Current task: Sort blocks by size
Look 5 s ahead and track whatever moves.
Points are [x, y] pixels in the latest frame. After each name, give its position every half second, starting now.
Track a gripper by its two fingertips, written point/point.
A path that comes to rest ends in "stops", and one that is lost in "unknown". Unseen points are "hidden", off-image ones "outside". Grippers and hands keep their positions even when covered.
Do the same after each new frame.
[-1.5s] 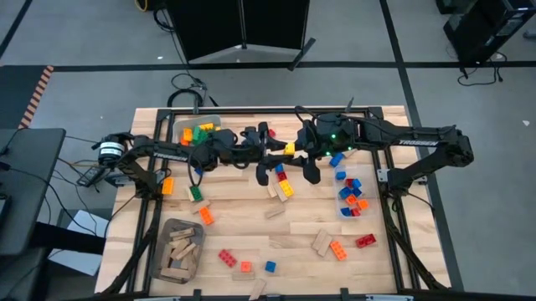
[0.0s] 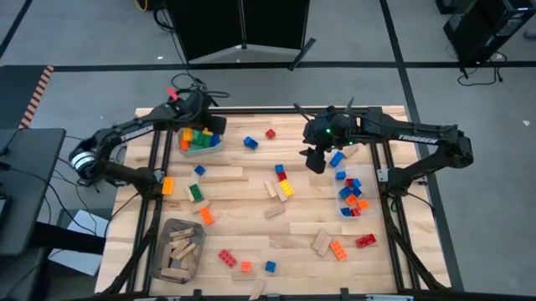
robot's left gripper: [210, 123]/[216, 124] [207, 128]/[215, 130] [203, 123]/[212, 125] [221, 113]/[228, 117] [235, 114]/[240, 121] [242, 121]/[244, 130] [243, 136]/[244, 145] [236, 137]/[239, 145] [246, 135]/[244, 145] [250, 128]/[248, 137] [251, 123]/[246, 136]
robot's right gripper: [300, 154]/[303, 143] [300, 149]/[303, 139] [301, 141]/[306, 131] [301, 140]/[306, 130] stops

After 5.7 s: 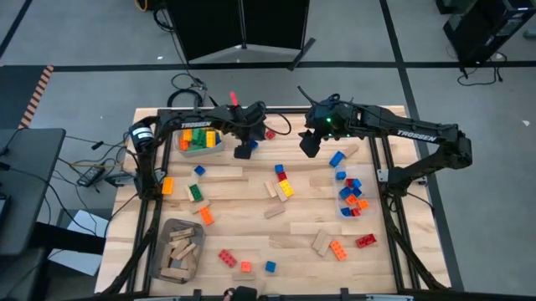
small blue brick: [249, 142] [249, 142] [249, 142] [249, 142] hidden [251, 140] [276, 142] [296, 146] [307, 147] [312, 145] [313, 144]
robot's left gripper: [253, 132]/[251, 148] [249, 136]/[246, 150] [248, 137]/[246, 148] [246, 139]/[245, 146] [242, 141]/[242, 148] [247, 139]/[248, 146] [270, 145]/[273, 153] [298, 147]/[302, 153] [308, 149]/[311, 153] [312, 149]/[315, 152] [312, 147]/[315, 149]
robot's right gripper: [299, 135]/[304, 127] [298, 133]/[304, 125] [298, 133]/[304, 124] [297, 132]/[304, 124] [297, 132]/[304, 125] [312, 143]/[318, 134] [329, 157]/[335, 149] [325, 170]/[327, 160] [324, 160]/[326, 148] [319, 152]/[323, 137] [311, 157]/[315, 136]

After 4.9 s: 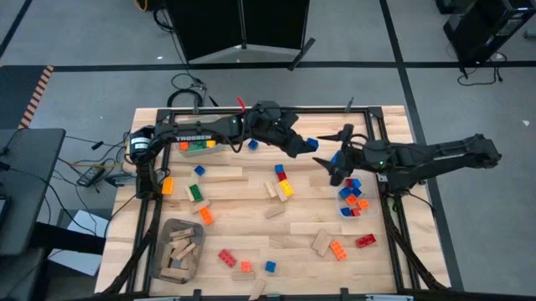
small blue brick: [312, 144] [313, 143] [314, 144] [314, 144] [324, 140] [338, 146] [345, 165] hidden hidden hidden hidden
robot's left gripper: [312, 148]/[315, 150] [314, 147]/[316, 149] [315, 148]/[317, 151] [315, 147]/[317, 150] [314, 138]/[316, 143] [313, 127]/[316, 137] [305, 130]/[309, 141] [283, 132]/[288, 142] [259, 154]/[264, 165] [236, 163]/[243, 172] [235, 189]/[236, 202]
robot's right gripper: [313, 158]/[317, 138] [310, 153]/[315, 133] [310, 148]/[314, 137] [310, 148]/[312, 141] [319, 139]/[322, 132] [337, 146]/[341, 141] [349, 176]/[353, 172] [349, 186]/[354, 181] [347, 187]/[354, 179] [340, 187]/[348, 179] [340, 187]/[347, 179]

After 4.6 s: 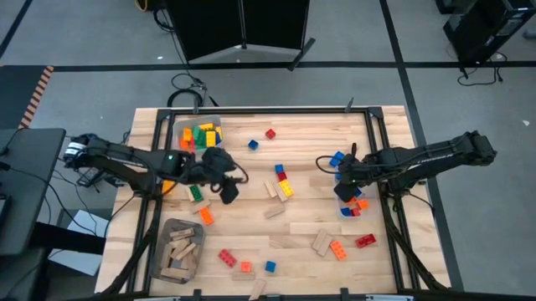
long red brick: [227, 258] [227, 258] hidden hidden hidden hidden hidden hidden [217, 150] hidden hidden
robot's left gripper: [237, 169]/[242, 179] [234, 196]/[234, 208] [233, 236]/[228, 247] [232, 260]/[226, 270] [236, 256]/[230, 265] [237, 254]/[231, 264] [235, 254]/[229, 264] [234, 242]/[230, 250] [229, 174]/[229, 182] [204, 126]/[210, 130] [192, 122]/[204, 127]

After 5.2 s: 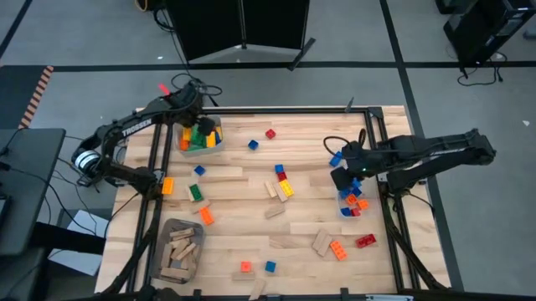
robot's right gripper: [333, 179]/[341, 175] [318, 202]/[324, 193] [334, 246]/[342, 238] [339, 255]/[353, 246] [315, 244]/[327, 230] [323, 250]/[322, 229] [332, 249]/[326, 230] [324, 247]/[322, 229] [333, 250]/[329, 232] [324, 246]/[316, 230] [321, 248]/[314, 236]

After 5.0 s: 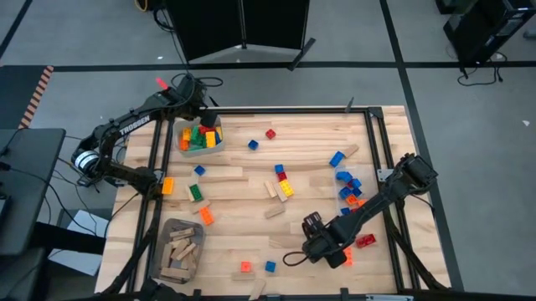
wooden block: hidden hidden hidden [295, 148] [285, 139] [282, 139] [279, 138] [279, 137] [265, 128] [241, 113] [215, 145]
robot's left gripper: [196, 111]/[209, 117] [199, 113]/[212, 119] [237, 116]/[242, 123] [264, 129]/[261, 143] [274, 126]/[272, 145] [284, 135]/[279, 151] [284, 138]/[281, 151] [286, 140]/[284, 149] [286, 140]/[284, 146] [257, 119]/[257, 124] [210, 148]/[214, 152]
robot's right gripper: [321, 248]/[314, 236] [310, 236]/[310, 229] [297, 187]/[300, 181] [291, 151]/[296, 145] [281, 137]/[285, 131] [278, 141]/[281, 134] [277, 141]/[278, 134] [276, 139]/[278, 132] [276, 140]/[278, 132] [289, 138]/[292, 125] [291, 145]/[295, 132]

